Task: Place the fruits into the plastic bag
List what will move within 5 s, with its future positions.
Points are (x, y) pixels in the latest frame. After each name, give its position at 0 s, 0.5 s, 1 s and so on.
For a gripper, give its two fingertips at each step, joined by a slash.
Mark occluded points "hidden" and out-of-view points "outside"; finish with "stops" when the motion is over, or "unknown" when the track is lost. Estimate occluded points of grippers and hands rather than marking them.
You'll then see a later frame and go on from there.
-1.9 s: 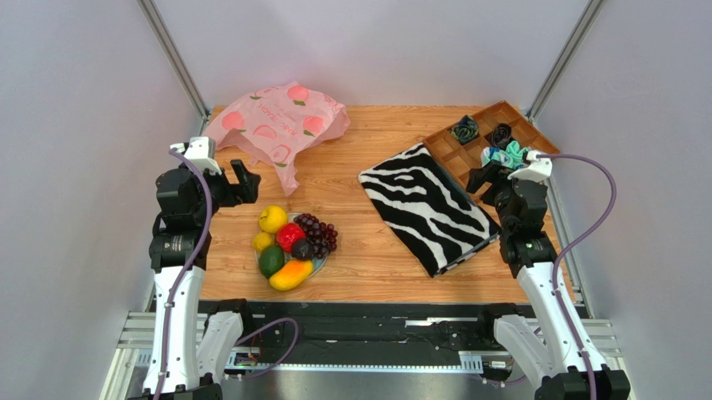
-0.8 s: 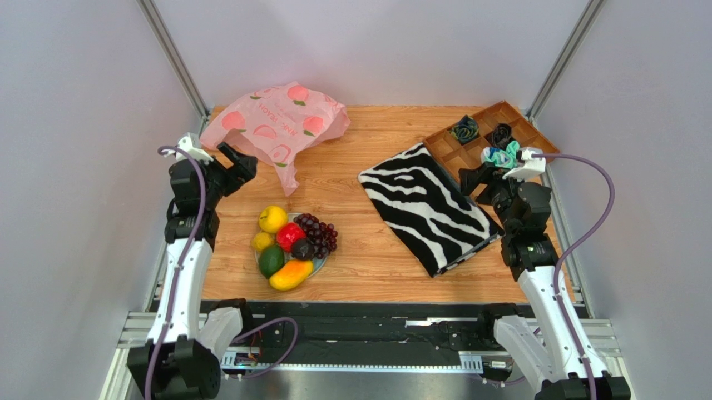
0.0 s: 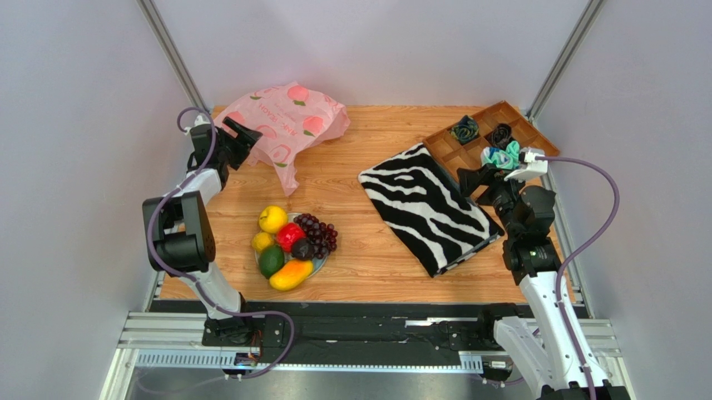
pink plastic bag: (280, 126) (284, 124) (291, 133) (291, 155) (287, 169) (287, 170) (285, 171) (283, 162) (295, 154) (301, 150) (302, 147)
robot's left gripper: (247, 151)/(260, 133) (258, 130)/(258, 130) (263, 108)/(263, 108) (272, 118)/(272, 118) (271, 124)/(271, 124) (270, 125)/(270, 125) (271, 127)/(271, 127) (257, 110)/(280, 105) (232, 165)/(264, 163) (258, 194)/(284, 193) (263, 204)/(285, 201)
robot's right gripper: (459, 169)/(484, 172) (454, 171)/(479, 174) (407, 175)/(429, 168) (320, 206)/(338, 195) (282, 212)/(300, 204) (267, 218)/(285, 208) (273, 202)/(278, 199) (304, 158)/(305, 158) (332, 125)/(332, 125) (334, 130)/(334, 130) (335, 130)/(335, 130)

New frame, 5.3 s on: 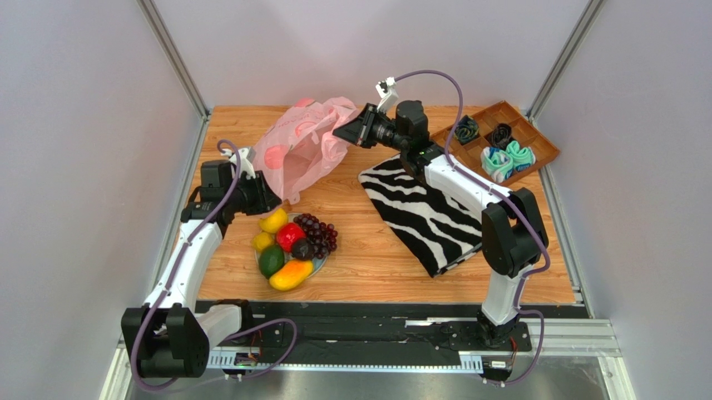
dark round fruit: (301, 249) (301, 249) (301, 249) (301, 249) (301, 249) (301, 249) (301, 249) (301, 249) (300, 246) (309, 224) (340, 177)
robot's left gripper: (275, 202)/(281, 201) (278, 163)/(278, 163) (285, 135)/(285, 135) (281, 141)/(281, 141) stops
robot's right gripper: (334, 131)/(335, 131) (342, 138)/(342, 138) (348, 141)/(368, 139) (340, 172)/(362, 161) (305, 246)/(322, 226) (293, 256)/(310, 233) (295, 259)/(311, 237) (298, 255)/(308, 242) (296, 257)/(304, 246) (297, 235)/(305, 224) (334, 182)/(345, 174)

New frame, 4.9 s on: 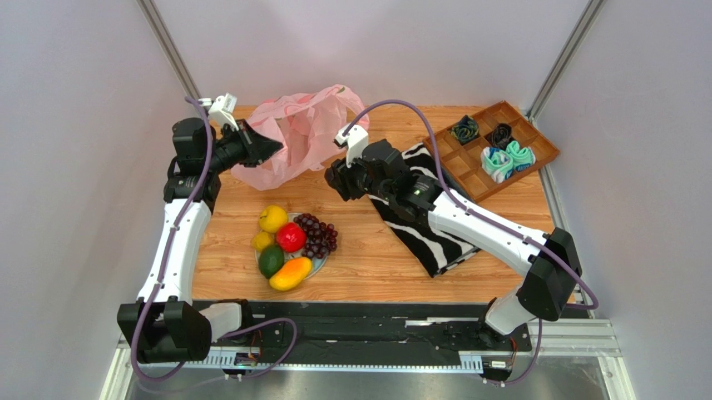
pink plastic bag: (300, 134) (308, 144) (316, 168) (328, 161) stops
dark round fruit: (338, 180) (342, 167) (335, 160) (336, 164) (336, 171) (338, 176) stops
robot's left gripper: (281, 143)/(281, 143) (304, 142)/(304, 142) (316, 134)/(316, 134) (308, 134)/(308, 134) (298, 141)/(298, 141) (295, 147)/(295, 147) (287, 151)/(287, 151) stops
robot's right gripper: (332, 184)/(342, 175) (335, 162)/(347, 155) (330, 162)/(342, 155) (331, 174)/(342, 168) (335, 175)/(359, 166) (331, 171)/(354, 164) (324, 169)/(340, 160) (308, 248)/(319, 238) (316, 255)/(327, 247) stops

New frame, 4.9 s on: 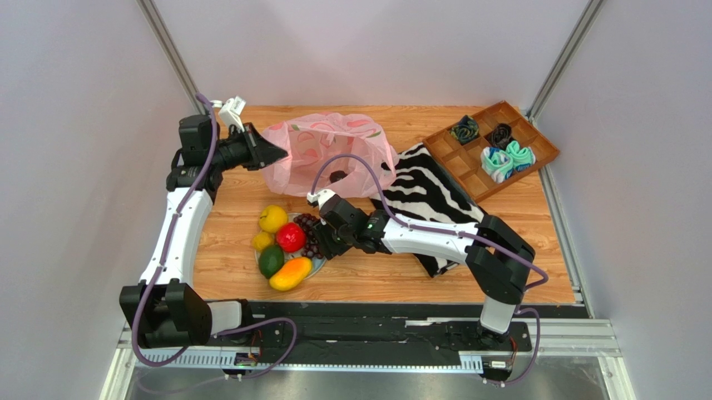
bunch of purple grapes: (317, 234) (315, 234) (315, 234) (316, 234) (316, 231) (320, 228) (327, 227) (337, 210) (333, 170) (329, 161) (325, 166)
robot's right gripper: (321, 251)/(332, 244) (321, 253)/(328, 248) (324, 251)/(325, 250) (321, 239)/(323, 238) (325, 230)/(327, 229) (330, 222)/(331, 221) (337, 214)/(338, 213) (343, 199)/(345, 198) (343, 148)/(345, 147) (334, 136)/(335, 135) (328, 149)/(330, 148)

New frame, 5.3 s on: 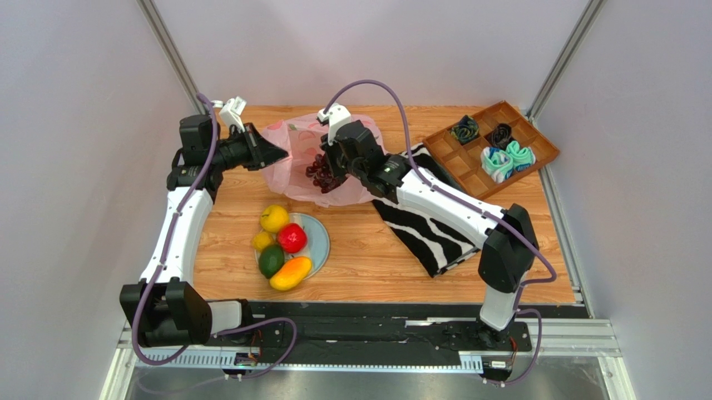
bunch of purple grapes: (324, 173) (318, 165) (315, 171) (310, 177) stops
robot's right gripper: (327, 157)/(328, 157) (322, 147)/(324, 147) (321, 157)/(327, 154) (319, 166)/(334, 158) (306, 180)/(325, 166) (287, 240)/(304, 220) (283, 246)/(302, 225) (282, 243)/(302, 222) (282, 244)/(302, 224) (285, 242)/(303, 225) (299, 240)/(317, 224)

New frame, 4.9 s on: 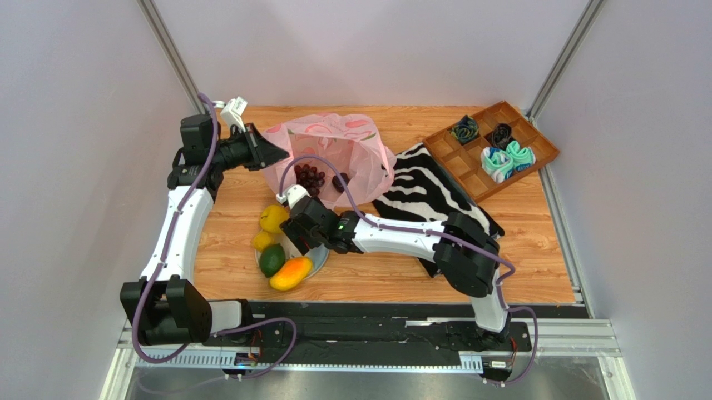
red apple: (301, 236) (311, 201) (319, 179) (325, 184) (326, 190) (328, 192) stops
robot's right gripper: (298, 241)/(317, 224) (293, 220)/(312, 201) (322, 173)/(343, 163) (316, 188)/(337, 178) (318, 192)/(339, 182) (316, 194)/(339, 182) (317, 197)/(338, 185) (308, 205)/(326, 187) (288, 270)/(297, 243) (280, 287)/(286, 257) (280, 281)/(288, 252)

